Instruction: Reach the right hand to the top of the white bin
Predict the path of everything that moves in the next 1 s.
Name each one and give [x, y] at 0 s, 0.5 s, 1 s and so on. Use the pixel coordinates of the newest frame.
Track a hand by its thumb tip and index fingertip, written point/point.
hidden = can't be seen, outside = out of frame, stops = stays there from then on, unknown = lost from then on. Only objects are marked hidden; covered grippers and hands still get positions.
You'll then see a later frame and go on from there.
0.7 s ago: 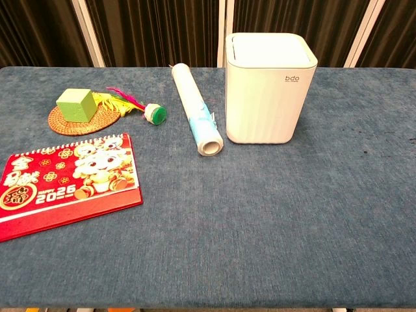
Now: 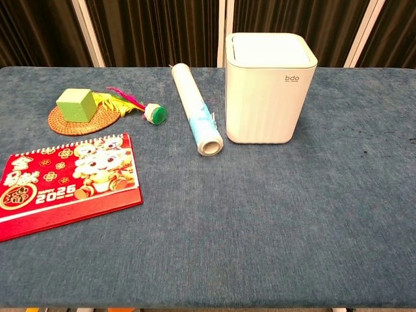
right robot hand: outside [346, 87]/[309, 41] [313, 80]/[278, 33]

